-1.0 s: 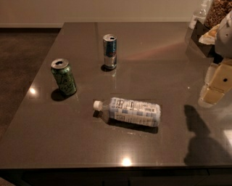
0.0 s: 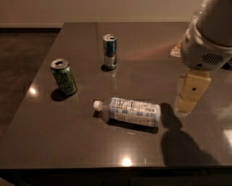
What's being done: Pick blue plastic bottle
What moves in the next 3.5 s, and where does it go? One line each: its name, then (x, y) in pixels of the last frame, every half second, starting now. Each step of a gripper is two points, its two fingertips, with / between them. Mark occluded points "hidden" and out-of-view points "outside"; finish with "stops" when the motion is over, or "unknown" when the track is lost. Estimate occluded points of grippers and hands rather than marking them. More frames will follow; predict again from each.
blue-labeled plastic bottle: (129, 112) (129, 112) (129, 112) (128, 111) (128, 111) (127, 106) (125, 93) (123, 79)
robot gripper: (181, 114)/(180, 92) (159, 124)/(157, 101) (137, 135)/(137, 111) (133, 131)/(134, 109) (130, 127)/(130, 108) (127, 119)/(127, 103) (126, 106)/(126, 90) (124, 93)/(124, 77)

